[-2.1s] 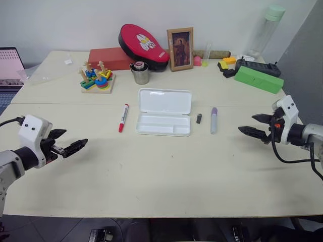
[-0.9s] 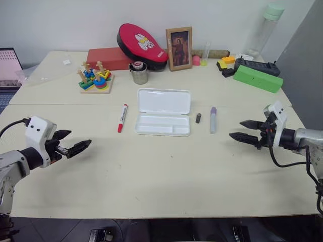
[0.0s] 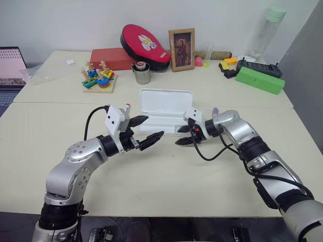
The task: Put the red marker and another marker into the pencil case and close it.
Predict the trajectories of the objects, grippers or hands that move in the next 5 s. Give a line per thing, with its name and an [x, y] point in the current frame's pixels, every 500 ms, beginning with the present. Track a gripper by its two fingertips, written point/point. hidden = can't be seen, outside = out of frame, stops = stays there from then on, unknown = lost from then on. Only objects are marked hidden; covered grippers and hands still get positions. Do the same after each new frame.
translucent white pencil case: [164, 112] [166, 111] [162, 122] [159, 135] stops
red and white marker: [124, 118] [124, 118] [124, 118] [124, 118] [126, 117] [125, 117] [119, 112] [129, 113] [159, 139] [159, 143] [158, 145]
left gripper: [149, 117]/[164, 132] [145, 111]/[161, 126] [133, 121]/[150, 135] [121, 125]/[140, 135] [102, 124]/[122, 127] [114, 121]/[130, 124] [114, 118]/[121, 119] [122, 117]/[127, 120] [151, 136]/[153, 143] [162, 127]/[164, 143] [188, 101]/[197, 123]
right gripper: [177, 131]/[175, 143] [175, 133]/[175, 136] [174, 143]/[173, 146] [170, 140]/[168, 150] [165, 105]/[160, 128] [168, 89]/[159, 110] [168, 85]/[159, 107] [178, 85]/[171, 108] [194, 89]/[187, 111] [206, 98]/[195, 114] [221, 121]/[204, 122]

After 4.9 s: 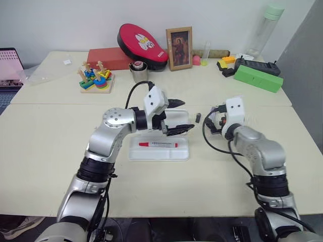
purple-capped marker: [214, 120] [201, 104] [185, 84] [150, 135] [150, 151] [151, 154] [151, 154] [148, 155] stops
small dark grey eraser: [199, 118] [197, 118] [196, 118] [198, 118] [198, 118] [198, 118] [198, 118] [195, 118] [196, 119] [201, 112] [179, 146]
left gripper: [185, 103]/[195, 126] [166, 103]/[178, 123] [138, 106]/[153, 124] [98, 143]/[116, 160] [101, 144]/[121, 162] [115, 133]/[132, 152] [163, 100]/[178, 119] [169, 87]/[184, 106] [168, 83]/[185, 101] [166, 83]/[183, 101] [139, 136]/[152, 157]
right gripper: [222, 115]/[205, 119] [209, 106]/[195, 108] [193, 87]/[183, 92] [155, 131]/[153, 141] [153, 146]/[152, 155] [155, 130]/[152, 149] [216, 98]/[198, 100] [208, 114]/[193, 115] [200, 117]/[195, 118] [204, 110]/[200, 111] [179, 145]/[178, 148]

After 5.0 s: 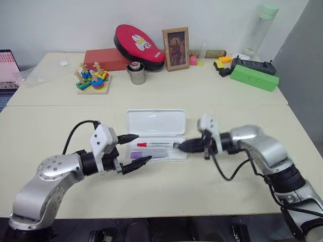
translucent white pencil case: [156, 136] [154, 134] [154, 134] [155, 134] [156, 135] [154, 135] [153, 136] [154, 136] [152, 137] [149, 150] [151, 149]
small dark grey eraser: [179, 146] [175, 156] [176, 151] [177, 151] [177, 151] [175, 151] [175, 151] [176, 151] [175, 152] hidden hidden
left gripper: [139, 136]/[152, 157] [140, 134]/[153, 155] [140, 132]/[153, 153] [129, 121]/[146, 138] [118, 109]/[138, 123] [114, 105]/[135, 118] [119, 111]/[139, 126] [120, 112]/[140, 127] [119, 110]/[139, 125] [118, 113]/[138, 128] [120, 130]/[139, 145]
right gripper: [179, 145]/[178, 148] [175, 154]/[173, 157] [175, 149]/[174, 153] [171, 125]/[170, 127] [166, 100]/[165, 102] [169, 100]/[168, 102] [158, 132]/[158, 134] [158, 97]/[157, 98] [164, 106]/[163, 107] [157, 144]/[156, 145] [156, 146]/[156, 148]

